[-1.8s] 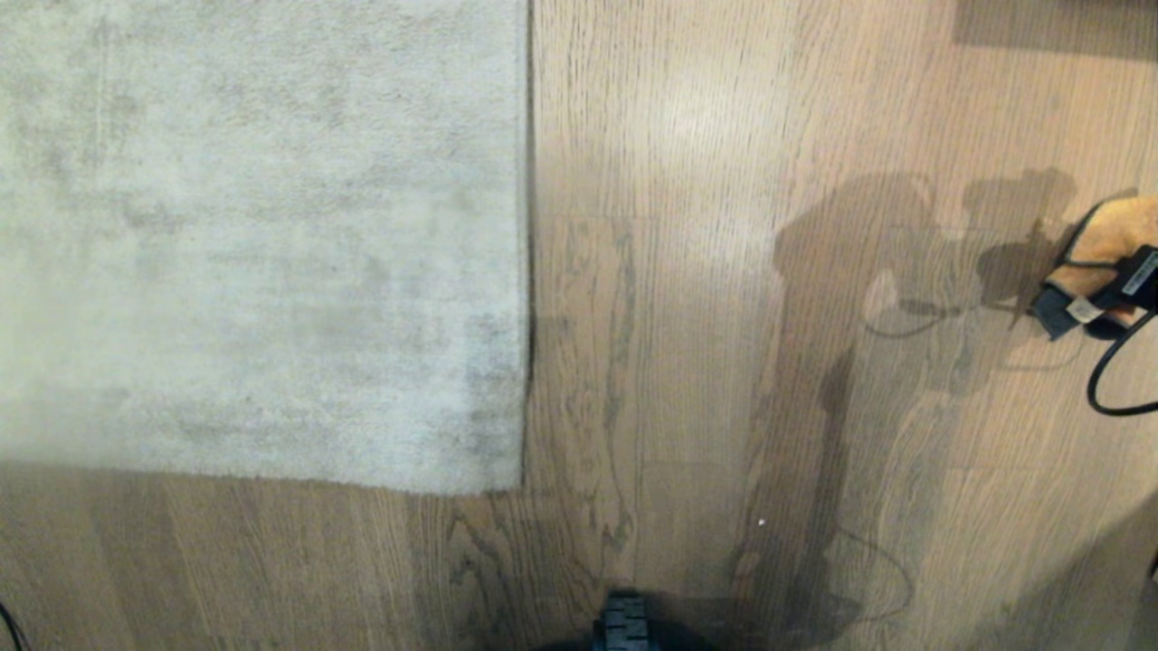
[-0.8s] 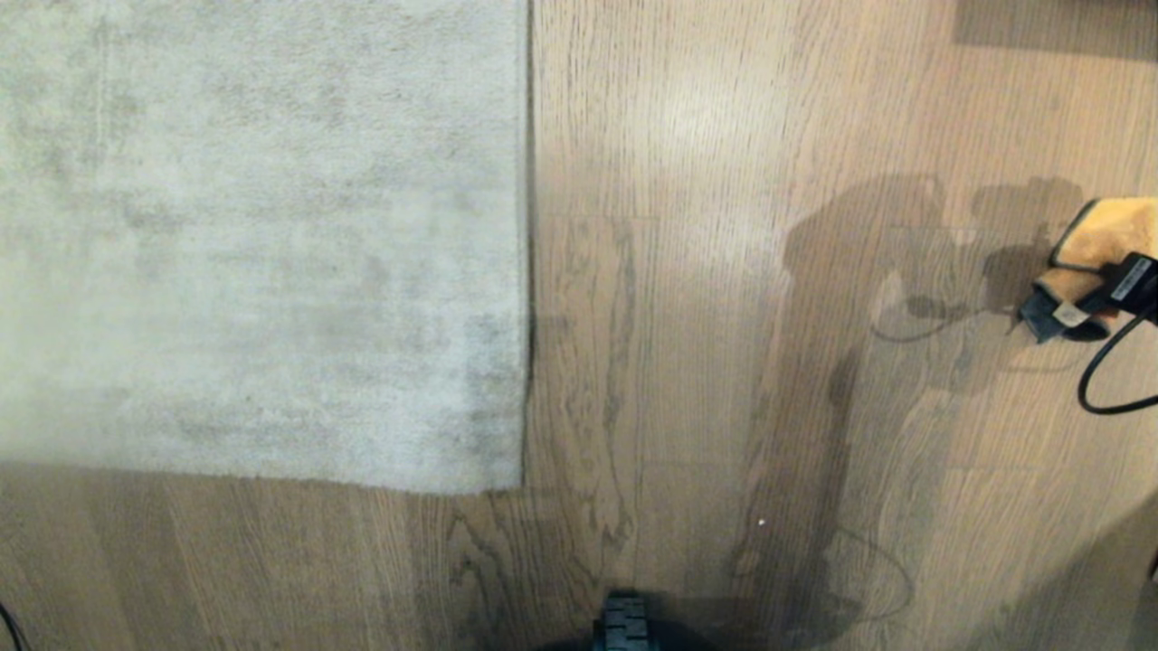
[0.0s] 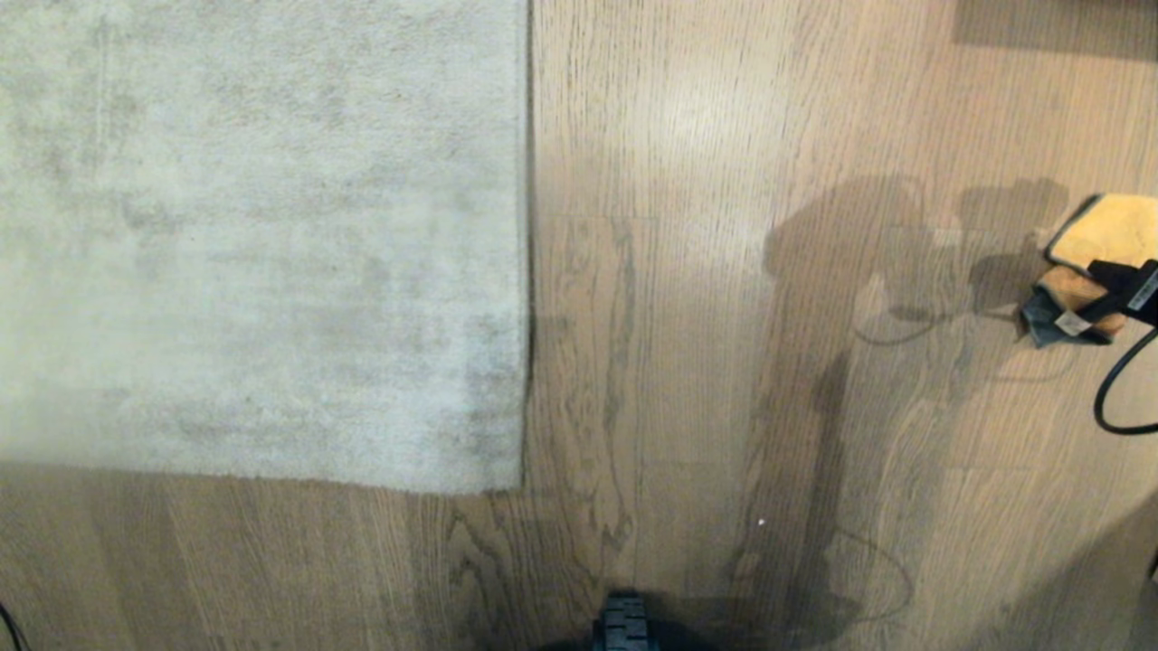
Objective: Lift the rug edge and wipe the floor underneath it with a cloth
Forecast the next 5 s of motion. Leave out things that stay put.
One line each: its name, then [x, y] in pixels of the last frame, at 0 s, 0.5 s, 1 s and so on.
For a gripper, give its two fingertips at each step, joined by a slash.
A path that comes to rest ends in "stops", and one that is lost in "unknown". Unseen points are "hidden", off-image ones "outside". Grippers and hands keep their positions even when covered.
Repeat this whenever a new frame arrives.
robot's right gripper: [1128, 266]/outside [1150, 275]/outside outside outside outside outside [1154, 576]/[1156, 575] outside outside outside outside

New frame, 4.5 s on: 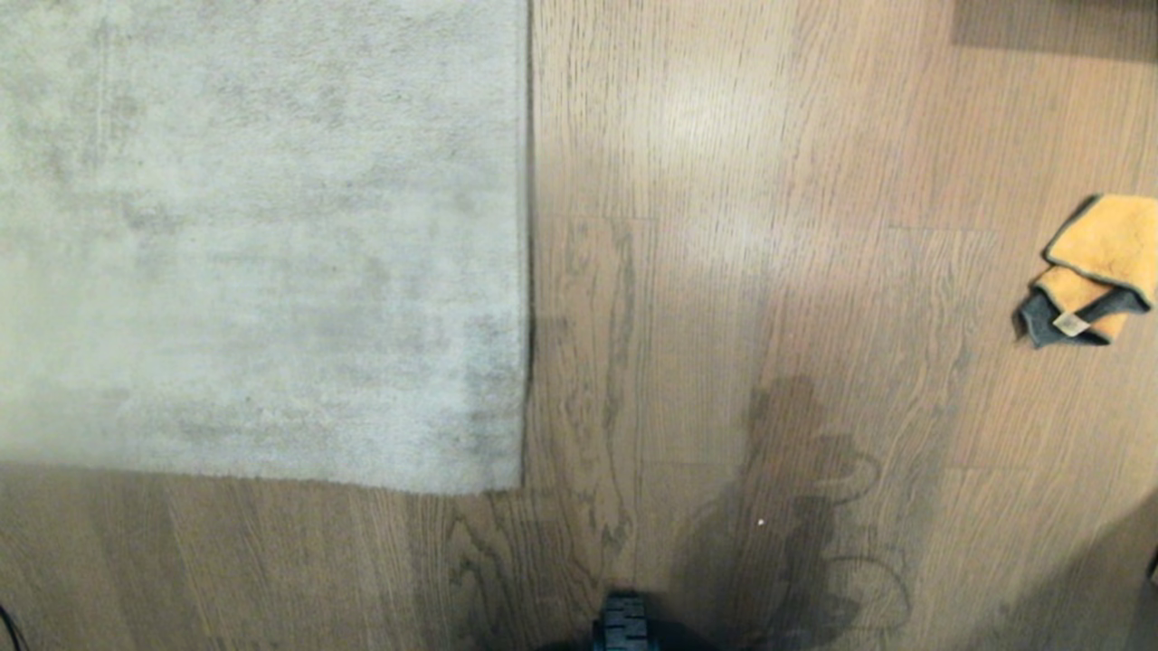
yellow and gray cloth: [1097, 268] [1097, 268] [1097, 268] [1097, 268] [1084, 274] [1049, 292] [1008, 316] [974, 340] [943, 364] [920, 387] [903, 412]

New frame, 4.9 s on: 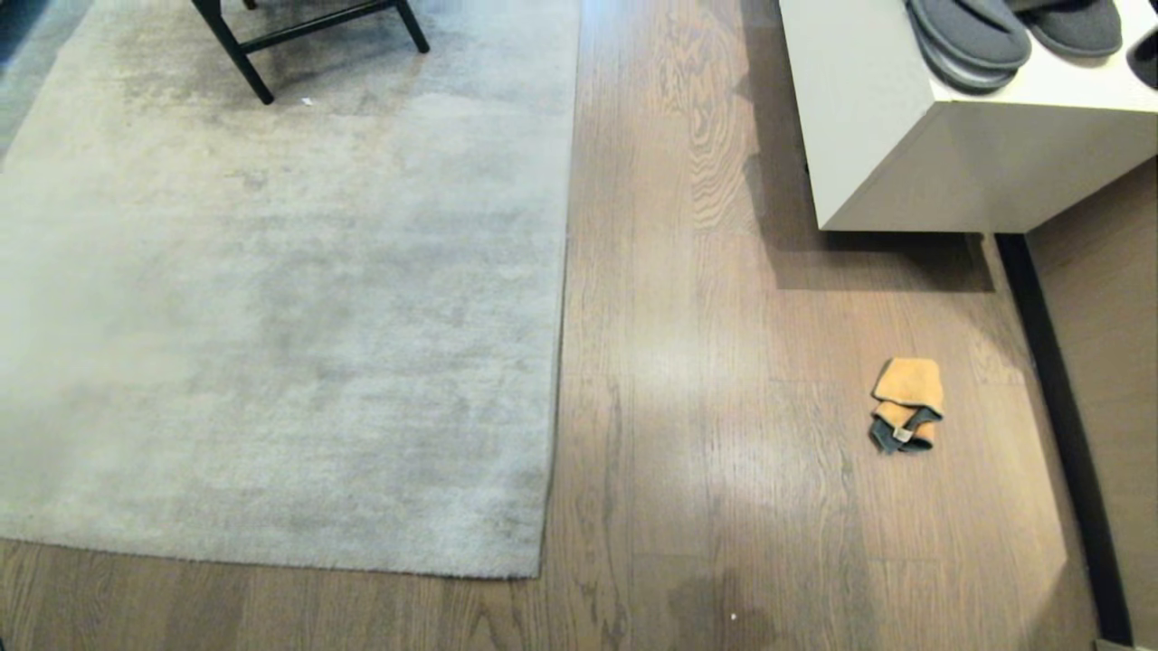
yellow and gray cloth: [906, 405] [894, 430] [881, 454] [872, 479] [866, 504] [863, 515] stops

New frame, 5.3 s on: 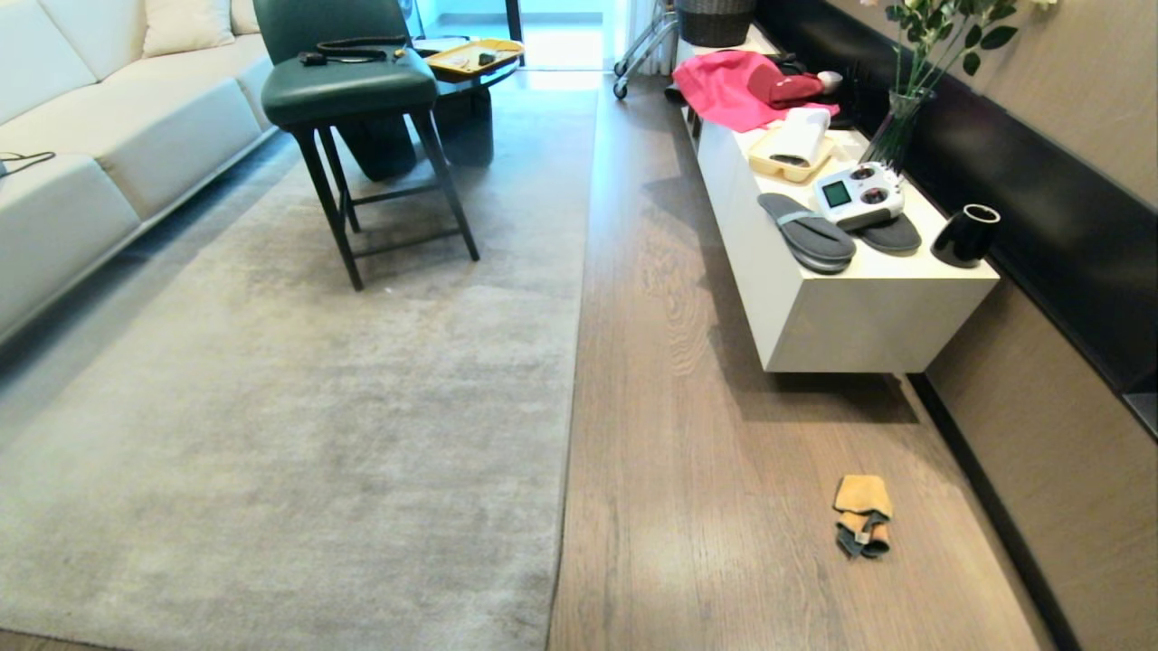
yellow and gray cloth: [863, 515] [863, 515] [863, 515] [863, 515] [863, 515] [863, 515] [857, 520] [849, 528] [837, 540] [827, 549] [821, 555]

